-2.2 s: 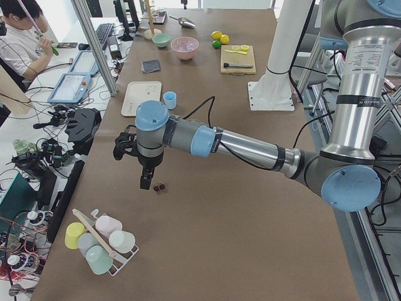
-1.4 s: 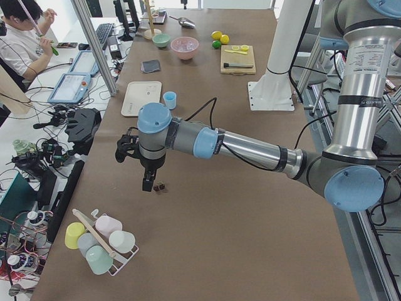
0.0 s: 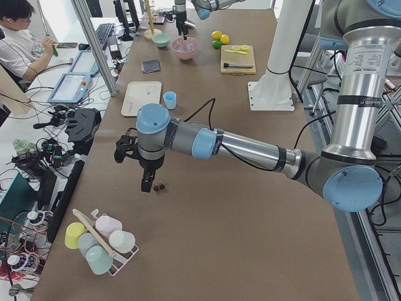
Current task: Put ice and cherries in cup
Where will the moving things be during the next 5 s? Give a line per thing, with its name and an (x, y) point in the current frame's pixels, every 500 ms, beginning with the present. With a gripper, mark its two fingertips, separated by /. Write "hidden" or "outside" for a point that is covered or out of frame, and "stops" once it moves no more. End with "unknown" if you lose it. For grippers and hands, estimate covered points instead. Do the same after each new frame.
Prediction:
clear ice cube: (189, 48) (189, 48) (189, 48) (188, 48) (186, 46) (184, 43) (177, 54) (172, 71) (170, 86) (169, 92) hidden
robot's right gripper: (183, 38)/(178, 34) (185, 48)/(180, 42) (187, 49)/(182, 44) (187, 49)/(184, 45) (187, 47)/(185, 46) (184, 43)/(183, 42) (174, 48)/(173, 47) (168, 74)/(168, 72) (167, 85)/(167, 84) (166, 90)/(166, 89) (165, 92)/(165, 89)

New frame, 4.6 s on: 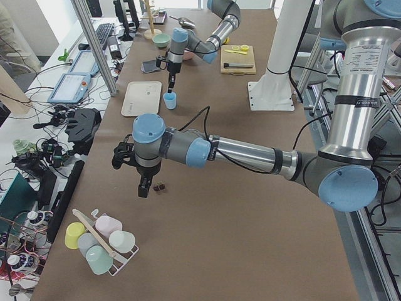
robot's right gripper: (166, 91)/(166, 89) (165, 92)/(165, 89) (164, 84)/(164, 77) (163, 56)/(161, 51) (171, 46)/(167, 42) (181, 49)/(177, 44) (183, 50)/(178, 45) (182, 48)/(177, 43) (183, 51)/(178, 46) (182, 50)/(179, 48) (180, 47)/(178, 45)

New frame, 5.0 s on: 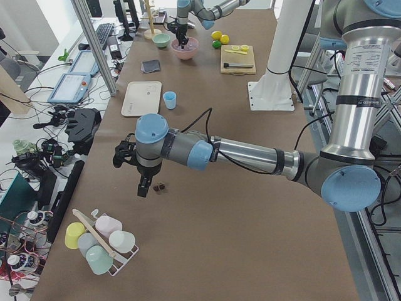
clear ice cube: (182, 47) (181, 55) (180, 63) (176, 73) (171, 84) (167, 92) hidden hidden hidden hidden hidden
robot's right gripper: (180, 47)/(178, 45) (180, 45)/(178, 42) (179, 60)/(177, 58) (171, 82)/(170, 78) (165, 90)/(164, 86) (164, 92)/(163, 89) (164, 94)/(162, 89) (165, 87)/(162, 79) (170, 51)/(165, 46) (179, 41)/(174, 34) (181, 45)/(175, 38)

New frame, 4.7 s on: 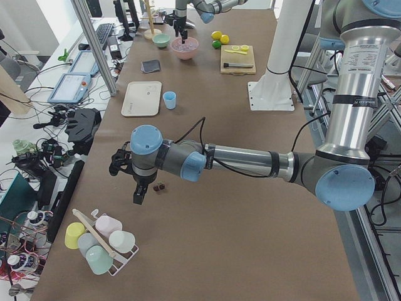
clear ice cube: (182, 49) (182, 49) (182, 49) (182, 49) (181, 48) (181, 47) (180, 43) (177, 54) (172, 70) (167, 86) (167, 91)
robot's right gripper: (181, 42)/(175, 35) (181, 47)/(175, 41) (182, 50)/(176, 44) (182, 50)/(177, 45) (181, 49)/(178, 46) (180, 49)/(178, 46) (178, 41)/(176, 39) (174, 59)/(173, 56) (166, 78)/(166, 76) (163, 87)/(163, 84) (166, 92)/(165, 89)

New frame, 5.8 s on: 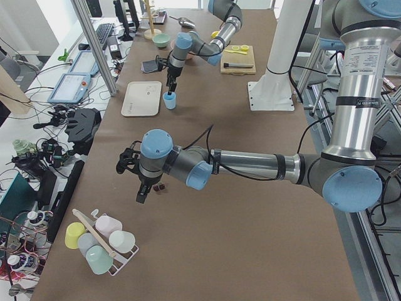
dark red cherries: (159, 187) (159, 187) (159, 187) (159, 187) (159, 188) (159, 188) (154, 172) (155, 147) (160, 115) (163, 96) (165, 97)
robot's left gripper: (142, 198)/(152, 178) (144, 193)/(152, 174) (144, 188)/(151, 172) (150, 191)/(159, 176) (154, 194)/(162, 179) (158, 192)/(161, 185) (155, 179)/(157, 175) (150, 132)/(151, 129) (156, 98)/(156, 96) (164, 90)/(164, 88) (167, 89)/(167, 87)
robot's right gripper: (166, 93)/(164, 85) (162, 61)/(160, 55) (169, 20)/(165, 16) (181, 7)/(175, 3) (185, 5)/(178, 1) (185, 5)/(178, 1) (185, 5)/(179, 1) stops

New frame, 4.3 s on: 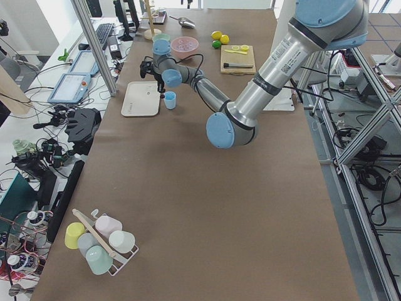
robot's left gripper: (161, 93)/(161, 90) (166, 88)/(166, 86) (167, 93)/(167, 90) (166, 95)/(166, 86) (151, 119)/(153, 105) (135, 163)/(141, 144) (155, 185)/(161, 165) (180, 194)/(184, 173) (188, 203)/(191, 182) (176, 198)/(181, 177) (142, 185)/(150, 166)
robot's right gripper: (186, 7)/(180, 3) (186, 8)/(180, 4) (185, 8)/(179, 4) (185, 9)/(179, 5) (185, 9)/(179, 5) (185, 9)/(179, 5) (183, 11)/(178, 6) (180, 12)/(176, 7) stops

